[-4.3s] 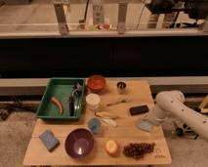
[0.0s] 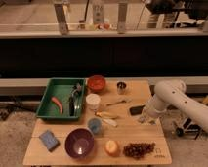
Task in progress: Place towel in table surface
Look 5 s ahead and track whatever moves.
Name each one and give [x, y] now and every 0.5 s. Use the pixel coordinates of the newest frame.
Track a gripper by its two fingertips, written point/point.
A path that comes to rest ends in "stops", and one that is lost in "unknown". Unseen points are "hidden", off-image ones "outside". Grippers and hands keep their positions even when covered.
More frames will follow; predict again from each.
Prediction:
light blue towel: [147, 120] [151, 114] [152, 113] [151, 114] [149, 116] [146, 119] [145, 122] [145, 123] [146, 125] stops
robot's right gripper: [144, 119]/[143, 117] [152, 112]/[151, 110] [152, 112]/[152, 111] [151, 113]/[151, 111] [148, 116]/[147, 114] [143, 119]/[142, 117] [143, 121]/[142, 119] [144, 124]/[140, 119] [149, 131]/[139, 114] [151, 131]/[140, 113] [156, 129]/[145, 109]

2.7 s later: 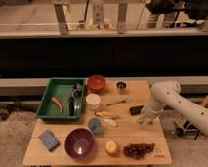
light blue towel: [145, 121] [145, 122] [146, 124] [146, 125] stops
robot's right gripper: [143, 119]/[142, 118] [142, 121]/[142, 120] [146, 127]/[140, 117] [150, 131]/[139, 113] [153, 130]/[142, 111] [156, 129]/[146, 109] stops

